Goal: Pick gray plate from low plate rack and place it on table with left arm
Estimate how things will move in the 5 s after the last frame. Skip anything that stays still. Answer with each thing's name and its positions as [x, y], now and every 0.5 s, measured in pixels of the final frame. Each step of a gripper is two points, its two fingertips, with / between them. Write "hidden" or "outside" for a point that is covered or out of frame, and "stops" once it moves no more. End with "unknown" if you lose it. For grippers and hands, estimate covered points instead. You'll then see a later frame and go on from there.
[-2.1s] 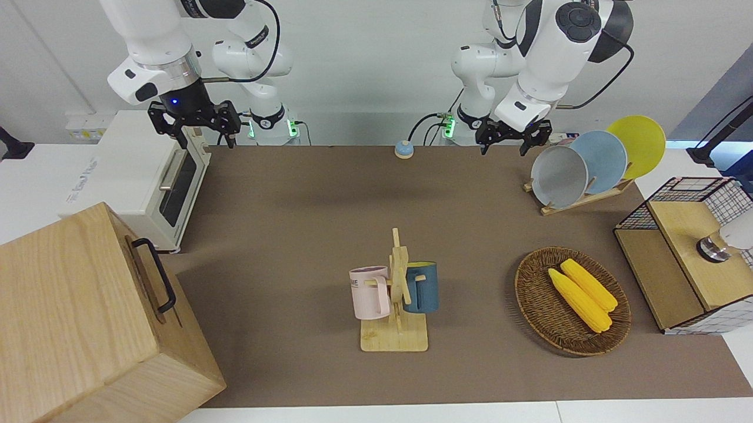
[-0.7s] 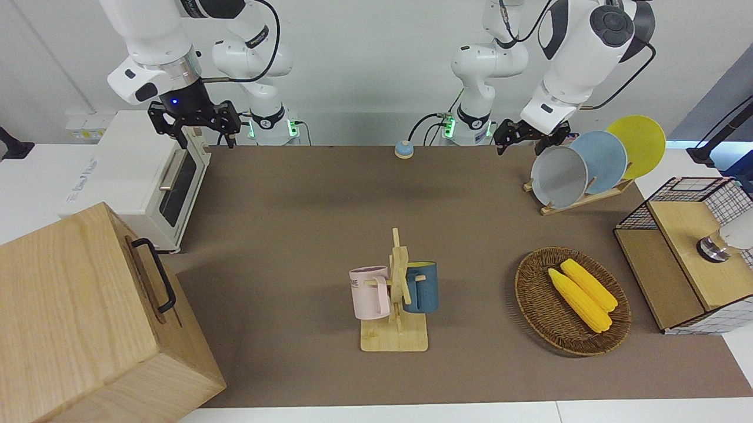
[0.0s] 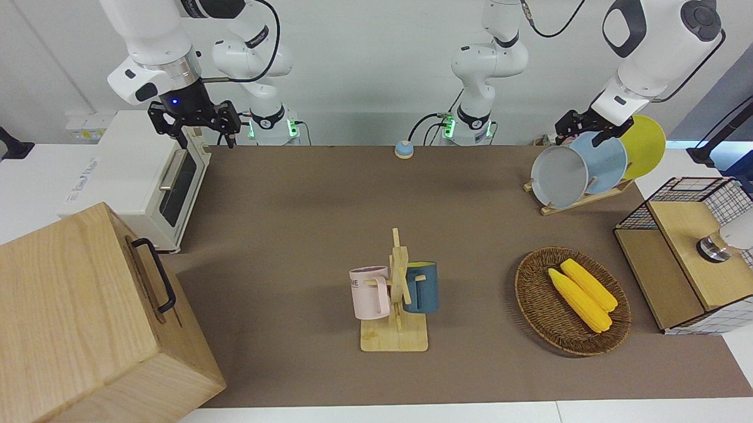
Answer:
gray plate: [559, 176] [559, 176] [559, 176] [559, 176] [559, 176] [559, 176] [559, 176] [560, 170] [561, 160] [550, 145] [509, 140]
robot's left gripper: [557, 142]/[591, 144] [567, 147]/[601, 147] [568, 158]/[599, 156] [565, 162]/[596, 161] [560, 168]/[590, 167] [563, 170]/[584, 170] [571, 170]/[574, 170] [571, 168]/[574, 168] [574, 155]/[577, 155] [562, 139]/[565, 139] [521, 134]/[524, 134]

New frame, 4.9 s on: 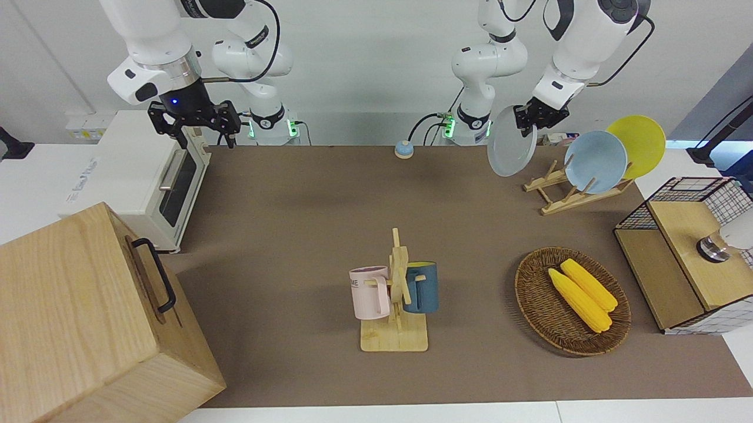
gray plate: [512, 141] [490, 138] [486, 142] [483, 151] [476, 158] [473, 163] [482, 169] [482, 175] [482, 180] stops
robot's left gripper: [526, 135]/[529, 135] [504, 133]/[507, 134] [500, 138]/[502, 138] [494, 154]/[496, 154] [482, 160]/[485, 161] [493, 165]/[495, 166] [496, 172]/[498, 173] [495, 174]/[500, 177] [494, 170]/[515, 181] [502, 171]/[525, 182] [514, 163]/[541, 169]

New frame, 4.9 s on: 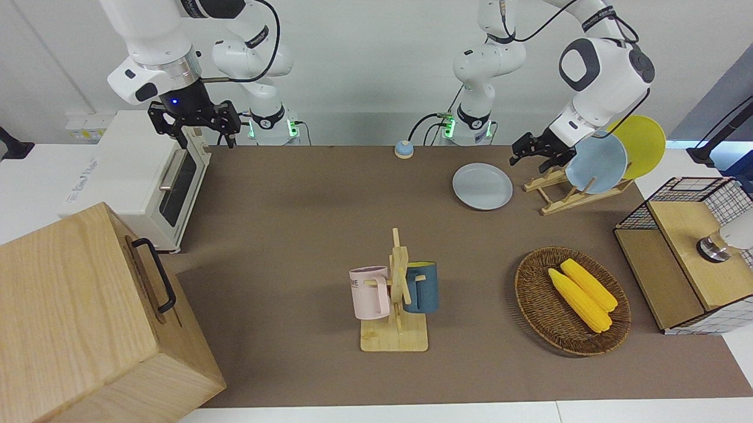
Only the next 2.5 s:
robot's left gripper: [511, 165]/[538, 172] [528, 146]/[558, 149] [535, 139]/[568, 141] [534, 137]/[567, 138] [533, 140]/[568, 140] [526, 144]/[561, 143]

